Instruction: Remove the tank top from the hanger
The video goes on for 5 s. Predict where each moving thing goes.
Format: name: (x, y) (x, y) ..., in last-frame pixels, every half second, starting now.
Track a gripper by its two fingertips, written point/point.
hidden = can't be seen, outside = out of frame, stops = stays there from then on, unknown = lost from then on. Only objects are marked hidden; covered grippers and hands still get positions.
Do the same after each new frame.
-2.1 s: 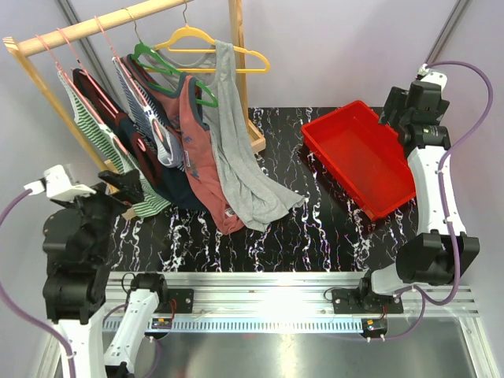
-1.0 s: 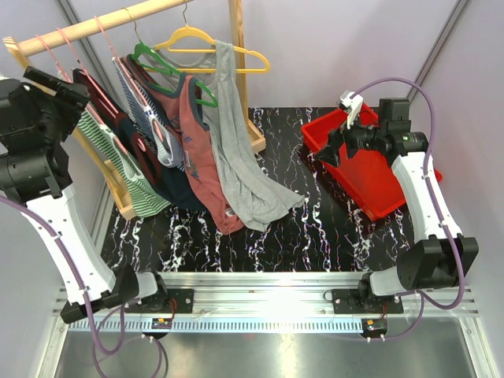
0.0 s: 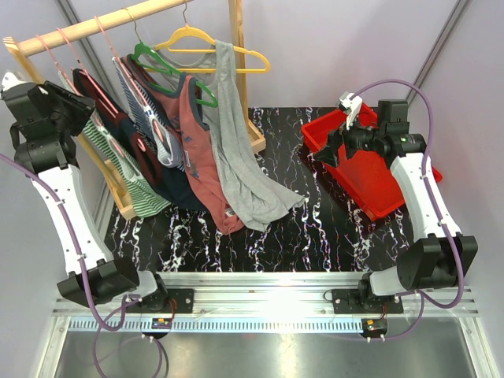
green striped tank top: (122, 161) (121, 161) (122, 163) (122, 164) (121, 165) (123, 175) (132, 186) (147, 202) (163, 220) (179, 228) (183, 234)
pink wire hanger: (87, 106) (81, 108) (74, 100) (78, 112) (86, 130) (101, 148) (117, 170) (136, 188) (158, 200) (168, 210) (172, 217)
robot's left gripper: (83, 111)/(90, 100) (89, 100)/(89, 100) (83, 90)/(83, 90) (87, 101)/(87, 101) (96, 118)/(96, 118) (111, 139)/(111, 139) (134, 164)/(134, 164) (149, 179)/(149, 179) (175, 204)/(175, 204) (185, 218)/(185, 218) (189, 223)/(189, 223)
robot's right gripper: (315, 156)/(329, 139) (315, 156)/(329, 139) (314, 156)/(329, 139) (314, 156)/(328, 139) (313, 158)/(326, 141) (312, 164)/(324, 147) (310, 169)/(320, 152) (305, 176)/(310, 155) (283, 188)/(282, 164) (239, 182)/(238, 155) (194, 181)/(200, 155)

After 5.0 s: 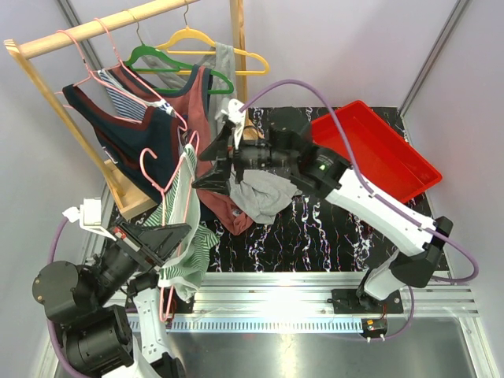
green striped tank top: (184, 235) (184, 235) (189, 222) (200, 204) (199, 195) (197, 198) (193, 199) (197, 204) (209, 200) (231, 198) (255, 197)
pink wire hanger: (172, 217) (173, 217) (177, 210) (181, 196) (173, 183) (168, 178) (160, 155) (203, 102) (205, 69) (184, 66) (161, 71)
robot's left gripper: (189, 223)/(189, 224) (190, 224)/(190, 224) (190, 223)/(190, 223) (181, 201)/(181, 201) (174, 193)/(174, 193) (172, 187)/(172, 187) (168, 172)/(168, 172) (205, 125)/(205, 125) (208, 87)/(209, 87) (229, 78)/(229, 78) (180, 85)/(180, 85)
robot's right gripper: (192, 182)/(199, 157) (187, 170)/(193, 157) (195, 151)/(195, 151) (237, 119)/(237, 119) (222, 101)/(222, 101) (215, 99)/(215, 99) (221, 117)/(221, 117) (231, 140)/(231, 140) (251, 144)/(251, 144) (262, 140)/(262, 140) (305, 117)/(305, 117)

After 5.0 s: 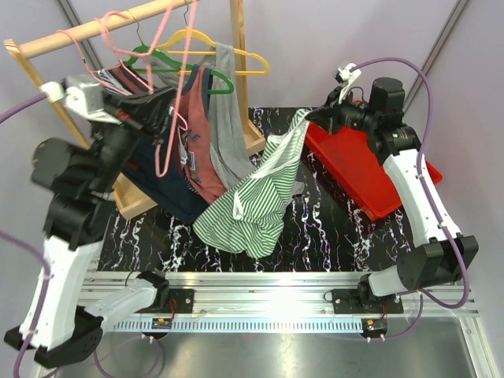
green striped tank top: (257, 197) (262, 199) (268, 201) stops
pink wire hanger: (159, 71) (118, 115) (78, 159) (91, 149) (97, 126) (89, 111) (86, 103) (89, 102) (90, 110) (87, 119) (79, 129)
robot's left gripper: (173, 87)/(173, 87) (78, 135)/(78, 135) (72, 188)/(72, 188) (106, 157)/(106, 157) (98, 129)/(98, 129) (98, 115)/(98, 114) (97, 109)/(98, 109) (100, 105)/(100, 105) (103, 112)/(103, 112) (105, 127)/(105, 127) (90, 130)/(90, 130)
robot's right gripper: (307, 115)/(307, 115) (317, 110)/(317, 110) (290, 163)/(297, 151) (289, 164)/(300, 148) (289, 164)/(300, 147) (290, 158)/(301, 140) (290, 152)/(301, 136) (288, 155)/(297, 138) (287, 155)/(297, 137) (285, 151)/(295, 133) (286, 151)/(295, 133)

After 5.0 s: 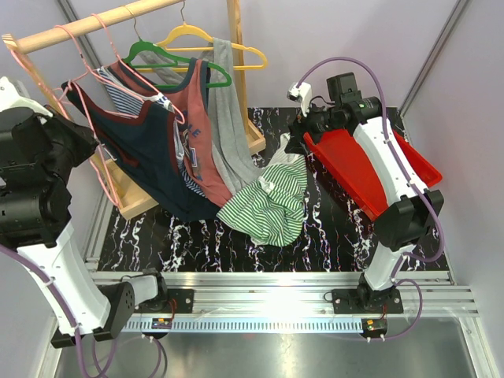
green striped tank top: (270, 201) (270, 201) (270, 201) (270, 201) (270, 201) (270, 201) (270, 201) (270, 201) (270, 200) (287, 184) (324, 117)
pink wire hanger: (79, 130) (71, 110) (67, 90) (72, 84) (76, 91) (78, 98) stops
robot's left gripper: (89, 130)/(89, 129) (81, 112)/(81, 112) (77, 89)/(77, 89) (82, 84)/(82, 84) (82, 96)/(83, 96) (74, 108)/(89, 95) (73, 118)/(102, 95) (86, 160)/(117, 142) (88, 164)/(119, 147) (94, 153)/(125, 140) (97, 141)/(128, 130)
robot's right gripper: (286, 151)/(295, 133) (286, 151)/(295, 133) (286, 151)/(295, 133) (286, 151)/(296, 133) (286, 152)/(296, 134) (286, 155)/(296, 137) (289, 165)/(294, 144) (277, 209)/(276, 187) (278, 204)/(283, 187) (300, 161)/(300, 161) (342, 84)/(342, 84)

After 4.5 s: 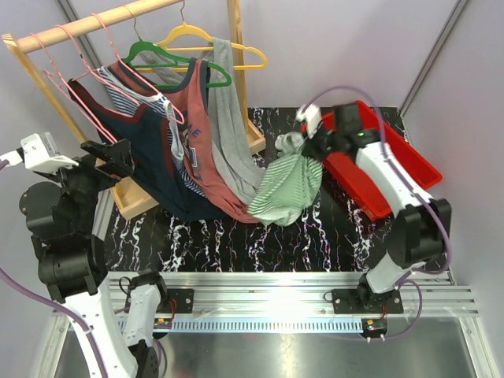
green striped tank top: (289, 182) (326, 113) (359, 113) (359, 134) (355, 152) stops
robot's left gripper: (95, 152)/(126, 139) (97, 140)/(128, 129) (97, 139)/(129, 128) (101, 132)/(129, 118) (103, 115)/(124, 93) (115, 98)/(129, 76) (115, 101)/(128, 85) (118, 89)/(125, 81) (126, 89)/(126, 89) (121, 82)/(121, 82) (128, 90)/(128, 90)
robot's right gripper: (303, 154)/(303, 154) (345, 80)/(345, 80) (374, 81)/(374, 81) (369, 123)/(373, 122) (353, 131)/(375, 122) (308, 155)/(321, 141) (304, 155)/(315, 142) stops

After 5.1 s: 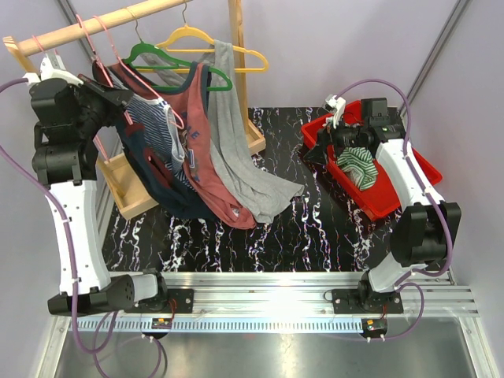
navy tank top with maroon trim: (153, 158) (157, 165) (164, 173) (173, 167) (187, 158) (217, 152) (230, 162) (233, 164) (233, 166) (238, 164) (241, 163)
pink wire hanger: (112, 89) (122, 109) (137, 127) (154, 115) (183, 98) (234, 98) (257, 115) (262, 119) (262, 123) (250, 135) (242, 144)
robot's left gripper: (130, 91)/(130, 91) (139, 114)/(140, 114) (153, 148)/(153, 148) (168, 151)/(168, 151) (190, 133)/(190, 133) (235, 125)/(235, 125) (256, 137)/(256, 137) (260, 141)/(260, 141) (260, 144)/(260, 144) (252, 148)/(252, 148) (244, 156)/(244, 156)
robot's right gripper: (305, 158)/(316, 143) (305, 159)/(316, 144) (302, 161)/(312, 145) (301, 155)/(311, 136) (302, 148)/(311, 126) (302, 129)/(312, 105) (288, 121)/(300, 100) (282, 119)/(296, 101) (285, 109)/(289, 104) (297, 106)/(297, 106) (316, 104)/(316, 104)

